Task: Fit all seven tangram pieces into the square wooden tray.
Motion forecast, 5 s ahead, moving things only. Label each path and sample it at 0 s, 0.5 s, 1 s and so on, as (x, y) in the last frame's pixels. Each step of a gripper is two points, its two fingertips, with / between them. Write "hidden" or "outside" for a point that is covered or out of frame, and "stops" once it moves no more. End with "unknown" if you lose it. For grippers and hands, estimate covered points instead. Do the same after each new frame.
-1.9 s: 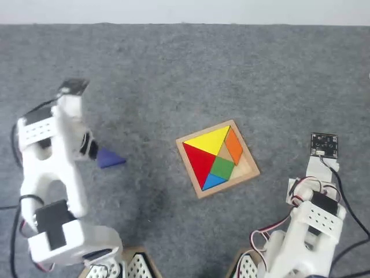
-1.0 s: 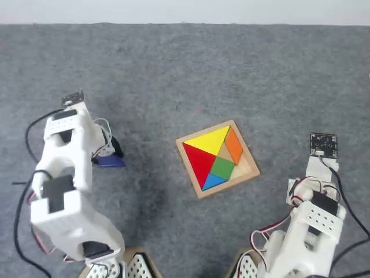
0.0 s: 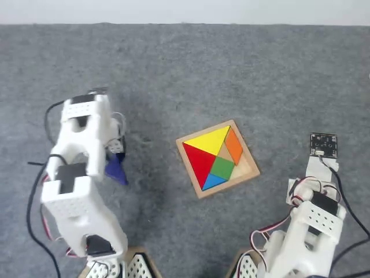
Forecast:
dark blue-purple triangle piece: (115, 170) (120, 173) (125, 177) (128, 178) (128, 177) (127, 178) (128, 179) (128, 180) (129, 181) (129, 178) (127, 177)
left gripper: (121, 160)/(108, 160) (127, 173)/(112, 167) (133, 186)/(116, 174) (136, 192)/(118, 177) (137, 188)/(119, 174) (139, 184)/(122, 172) (138, 184)/(123, 172) (136, 187)/(121, 175) (138, 187)/(117, 180) (142, 181)/(120, 173) (139, 180)/(120, 170)

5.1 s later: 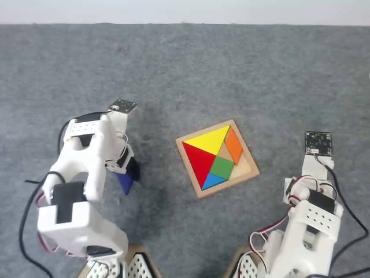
dark blue-purple triangle piece: (126, 177) (127, 182) (128, 183) (130, 184) (132, 185) (135, 185) (150, 187) (165, 195) (171, 193) stops
left gripper: (138, 181)/(119, 170) (140, 182)/(122, 172) (139, 189)/(121, 178) (139, 191)/(122, 179) (141, 190)/(125, 179) (142, 184)/(128, 177) (157, 188)/(144, 178) (172, 193)/(160, 184) (170, 181)/(159, 173) (152, 170)/(142, 161) (169, 196)/(156, 181)

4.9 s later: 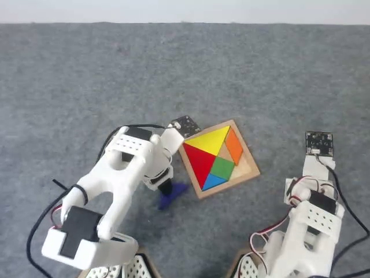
dark blue-purple triangle piece: (172, 193) (168, 188) (173, 174) (177, 161) (178, 158) (178, 159) (187, 157) (197, 150) stops
square wooden tray with tangram pieces: (217, 159) (217, 159) (220, 157) (222, 156) (223, 155) (223, 155) (230, 152) (239, 147) stops
left gripper: (168, 195)/(155, 181) (173, 201)/(161, 184) (169, 187)/(160, 174) (165, 173)/(159, 165) (166, 169)/(162, 154) (176, 172)/(171, 150) (179, 166)/(177, 150) (181, 156)/(179, 145) (184, 153)/(180, 143) (188, 150)/(182, 142) (194, 149)/(185, 141)

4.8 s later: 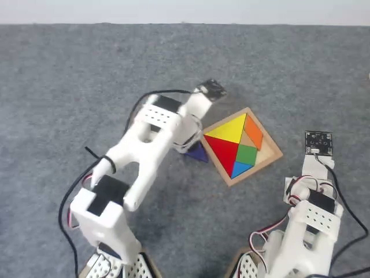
dark blue-purple triangle piece: (196, 152) (196, 152) (195, 152) (179, 160) (168, 165) (167, 165) (156, 168) (150, 170) (150, 170) (150, 170) (152, 165)
left gripper: (190, 148)/(183, 141) (200, 151)/(188, 142) (204, 153)/(190, 143) (189, 150)/(177, 141) (181, 154)/(162, 146) (185, 162)/(156, 157) (162, 150)/(144, 147) (143, 156)/(136, 147) (143, 174)/(139, 156) (150, 181)/(147, 159) (152, 176)/(149, 155)

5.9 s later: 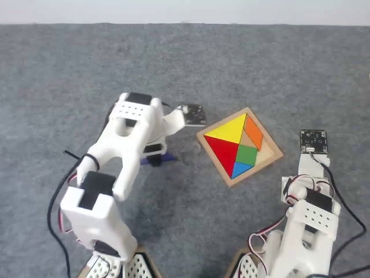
dark blue-purple triangle piece: (157, 156) (220, 141) (234, 140) (238, 136) (247, 138) (250, 141) (249, 142) (248, 147) stops
left gripper: (156, 166)/(154, 148) (222, 150)/(215, 136) (241, 146)/(230, 135) (245, 140)/(232, 131) (254, 142)/(241, 134) (258, 145)/(243, 137) (258, 145)/(243, 139) (252, 151)/(248, 142) (245, 156)/(252, 144) (238, 146)/(245, 133) (228, 138)/(231, 125)
right gripper: (297, 190)/(304, 191) (339, 206)/(344, 211) outside outside outside outside outside outside outside outside outside

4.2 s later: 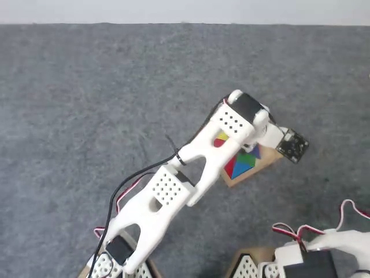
dark blue-purple triangle piece: (249, 146) (248, 149) (247, 151) (249, 151) (249, 151) (249, 151) (249, 151) (251, 151) (253, 151) (252, 154) (249, 160)
left gripper: (244, 151)/(253, 138) (234, 143)/(239, 130) (221, 130)/(221, 119) (230, 144)/(228, 133) (234, 138)/(231, 129) (243, 137)/(238, 127) (236, 155)/(232, 146) (237, 161)/(232, 153) (246, 149)/(241, 142) (249, 143)/(244, 136) (250, 136)/(245, 129)

